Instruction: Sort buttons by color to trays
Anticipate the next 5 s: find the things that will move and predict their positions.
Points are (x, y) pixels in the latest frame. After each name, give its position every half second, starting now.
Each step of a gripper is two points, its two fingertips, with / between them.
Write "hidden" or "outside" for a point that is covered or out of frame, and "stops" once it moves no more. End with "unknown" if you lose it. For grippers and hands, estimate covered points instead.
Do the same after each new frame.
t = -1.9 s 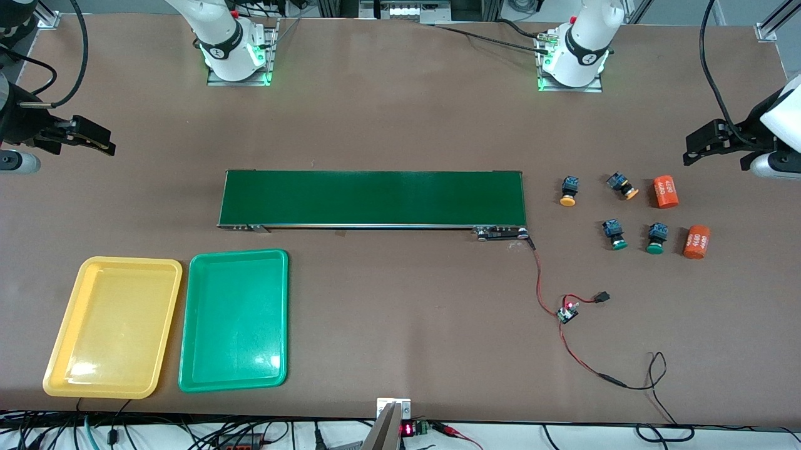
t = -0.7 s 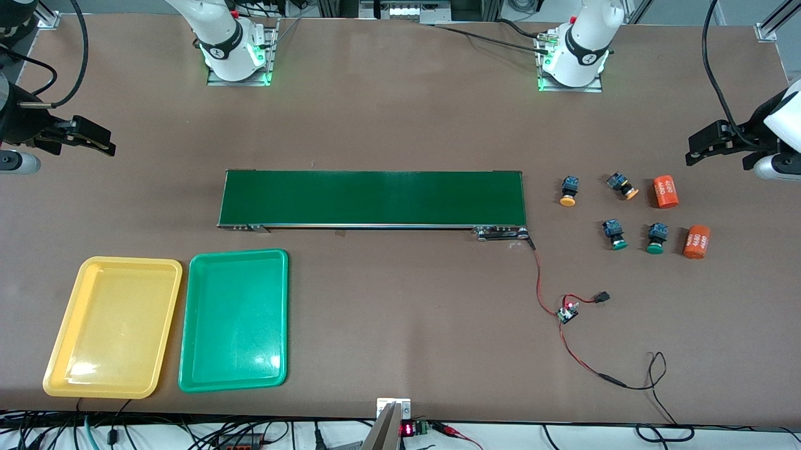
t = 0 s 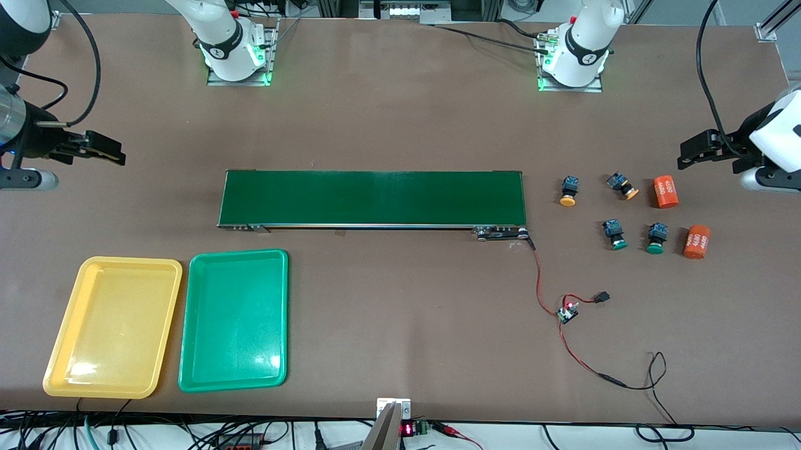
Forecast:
orange cylinder: (697, 241) (697, 241) (697, 241) (697, 241) (696, 243) (695, 244) (692, 240) (656, 224) (577, 208) (532, 202) (488, 196)
robot's left gripper: (679, 164)/(729, 168) (673, 161)/(720, 162) (676, 215)/(718, 218) (692, 237)/(730, 248) (687, 241)/(722, 254) (684, 240)/(707, 250) (686, 238)/(702, 247) (661, 209)/(671, 225) (568, 190)/(570, 209) (513, 188)/(513, 206) (499, 186)/(499, 204)
robot's right gripper: (74, 160)/(122, 161) (86, 160)/(132, 160) (90, 154)/(136, 154) (91, 154)/(137, 154) (93, 154)/(138, 154) (93, 154)/(138, 154) (93, 154)/(138, 154) (95, 154)/(140, 154) (100, 154)/(144, 153) stops

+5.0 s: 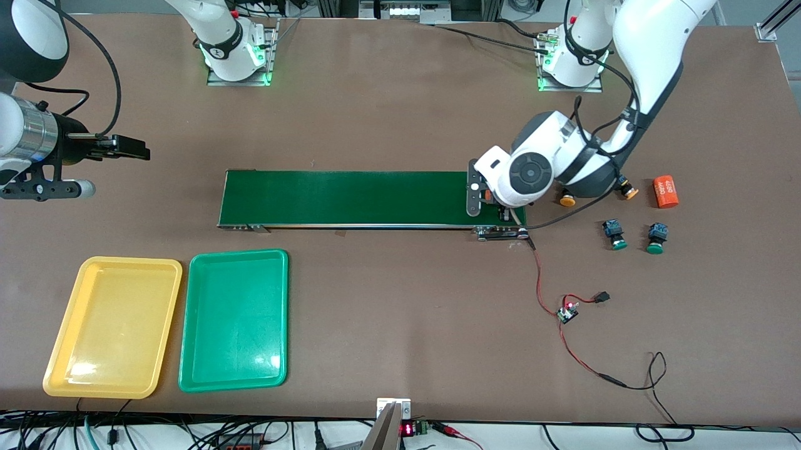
orange cylinder: (488, 196) (486, 196) (487, 197) (479, 196) (471, 196) (462, 196) (454, 196) (445, 196) (437, 196) (430, 196) (421, 196)
robot's left gripper: (500, 187)/(500, 204) (500, 180)/(501, 212) (529, 172)/(542, 207) (559, 190)/(596, 209) (589, 217)/(629, 228) (620, 248)/(657, 252) (606, 233)/(638, 234) (594, 227)/(618, 225) (604, 227)/(618, 226) (557, 205)/(573, 207) (484, 185)/(499, 187)
robot's right gripper: (103, 156)/(146, 155) (103, 156)/(147, 155) (106, 156)/(149, 155) (109, 152)/(152, 151) (121, 142)/(162, 141) (146, 128)/(184, 127) (186, 126)/(225, 128) (226, 143)/(264, 143) stops

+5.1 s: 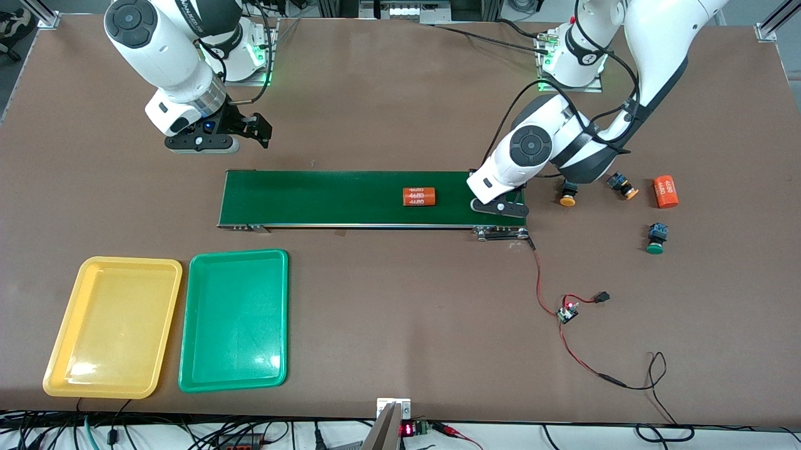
orange cylinder: (419, 196) (411, 196) (403, 196) (396, 195) (388, 194) (380, 194) (372, 194) (364, 194) (356, 194) (347, 194) (339, 194)
green push button: hidden hidden hidden hidden (462, 196) (455, 196) (448, 196) (439, 196) (432, 196) (424, 196) (415, 196)
green push button: (657, 238) (657, 238) (657, 238) (657, 238) (657, 238) (657, 238) (657, 238) (656, 241) (619, 241) hidden hidden
robot's left gripper: (482, 185)/(497, 187) (476, 184)/(506, 189) (503, 189)/(540, 192) (593, 215)/(631, 219) (649, 231)/(686, 239) (649, 234)/(681, 243) (647, 232)/(666, 238) (649, 233)/(662, 238) (603, 229)/(618, 233) (518, 203)/(534, 205) (478, 186)/(493, 187)
robot's right gripper: (226, 145)/(264, 145) (214, 148)/(252, 149) (210, 149)/(248, 150) (217, 152)/(255, 152) (240, 152)/(277, 152) (255, 153)/(291, 154) (255, 154)/(291, 155) (255, 154)/(292, 156) (257, 160)/(294, 159) stops

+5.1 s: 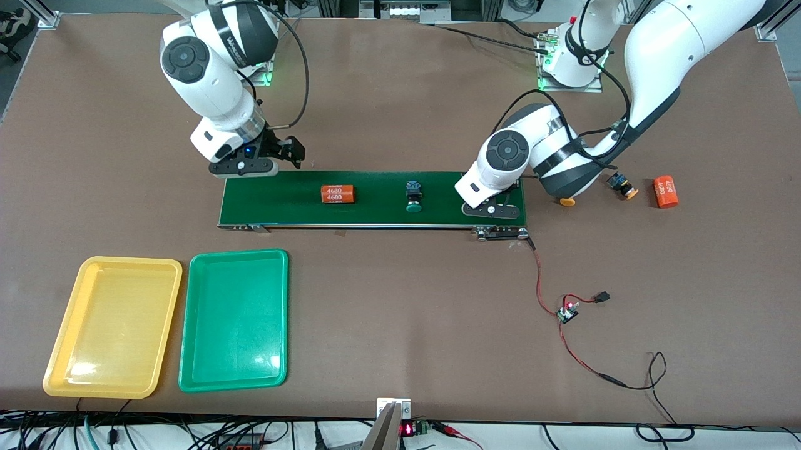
orange cylinder: (337, 194) (330, 194) (322, 194) (314, 194) hidden hidden (290, 194) (282, 194) (274, 194) (267, 193) (259, 193)
green push button: (413, 196) (405, 196) (397, 196) (389, 196) (381, 196) (374, 196) (366, 196) (359, 196) (355, 196) hidden hidden
green push button: hidden hidden (469, 195) (460, 195) (452, 195) (444, 195) (436, 195) (429, 195) (421, 195) (414, 195) (407, 195)
yellow push button: (569, 191) (569, 191) (569, 191) (569, 191) (569, 191) (569, 191) (569, 191) (568, 191) (565, 189) (548, 190) (522, 193)
robot's left gripper: (478, 186)/(493, 188) (467, 192)/(502, 193) (510, 212)/(549, 214) (574, 218)/(610, 223) (583, 206)/(616, 211) (573, 185)/(605, 191) (564, 183)/(593, 190) (559, 188)/(581, 194) (561, 188)/(575, 192) (550, 193)/(564, 195) (510, 190)/(524, 192)
robot's right gripper: (259, 167)/(296, 166) (284, 180)/(320, 179) (295, 183)/(330, 184) (302, 181)/(337, 181) (316, 188)/(350, 189) (333, 181)/(366, 180) (335, 180)/(369, 179) (340, 189)/(371, 188) (347, 197)/(361, 197) (296, 223)/(312, 224) (227, 262)/(243, 261)

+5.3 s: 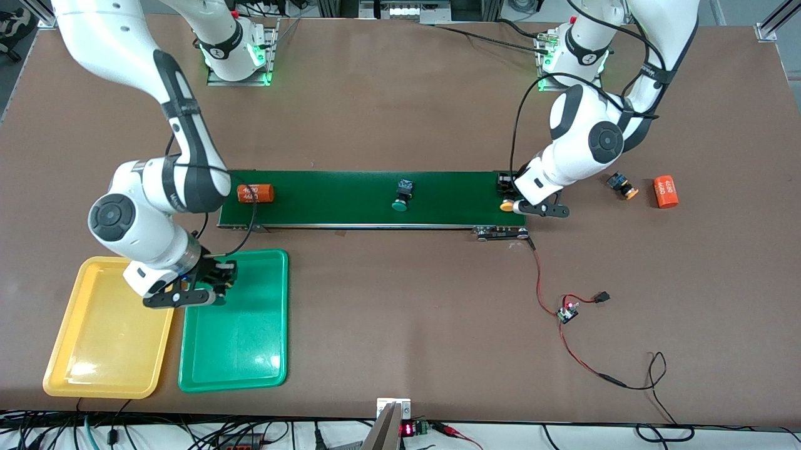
orange cylinder: (255, 193) (248, 193) (241, 193) (235, 193) hidden (215, 194) (209, 200) stops
green push button: (403, 195) (396, 195) (389, 195) (381, 195) (374, 195) (367, 195) (360, 195) (353, 195) (348, 195) (343, 194) (335, 195)
yellow push button: (507, 195) (496, 200) (488, 200) (481, 200) (473, 200) (466, 200) (459, 200) (452, 200) (445, 200) (438, 200) (429, 200)
yellow push button: (623, 186) (623, 186) (623, 186) (623, 186) (623, 186) (623, 186) (623, 186) (623, 186) (622, 193) (620, 202) (591, 212)
robot's left gripper: (498, 192)/(511, 194) (492, 194)/(519, 198) (528, 184)/(561, 186) (590, 184)/(625, 184) (621, 182)/(652, 175) (617, 187)/(646, 177) (615, 187)/(642, 175) (607, 190)/(632, 178) (612, 187)/(623, 181) (614, 196)/(624, 192) (578, 209)/(590, 209)
robot's right gripper: (213, 283)/(230, 282) (208, 283)/(223, 282) (208, 282)/(225, 281) (199, 281)/(233, 279) (230, 226)/(265, 225) (283, 178)/(319, 179) (306, 182)/(340, 185) (311, 186)/(343, 193) (316, 188)/(348, 196) (325, 192)/(354, 199) (327, 202)/(340, 205)

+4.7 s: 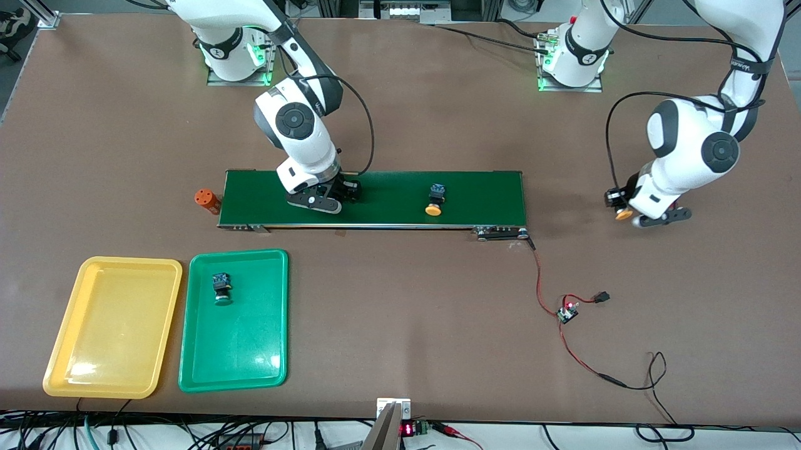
green push button: (342, 194) (335, 195) hidden (259, 262) (254, 285) stops
yellow push button: (436, 200) (427, 200) (420, 200) (413, 200) (406, 200) (398, 200) (391, 200) (383, 200) (375, 200) (368, 199) (360, 199)
yellow push button: (619, 205) (591, 212) hidden hidden (481, 195) (473, 195) (466, 195) (458, 195) (450, 195) (443, 195) (435, 195)
orange cylinder: hidden (666, 191) (666, 191) (666, 191) (666, 191) (666, 191) (666, 191) (666, 191) (661, 195) (654, 201) (646, 207)
robot's left gripper: (606, 205)/(617, 203) (552, 204)/(564, 203) (494, 188)/(506, 187) (480, 189)/(494, 189) (478, 184)/(513, 184) (553, 182)/(590, 177) (636, 191)/(673, 189) (649, 190)/(683, 192) (648, 188)/(679, 189) (654, 191)/(672, 191) (648, 200)/(667, 204)
robot's right gripper: (325, 195)/(351, 201) (322, 207)/(336, 210) (279, 234)/(295, 235) (242, 281)/(258, 280) (243, 293)/(258, 291) (237, 293)/(265, 289) (235, 265)/(271, 261) (285, 212)/(321, 213) (310, 198)/(345, 199) (322, 198)/(356, 202) (327, 197)/(360, 201)

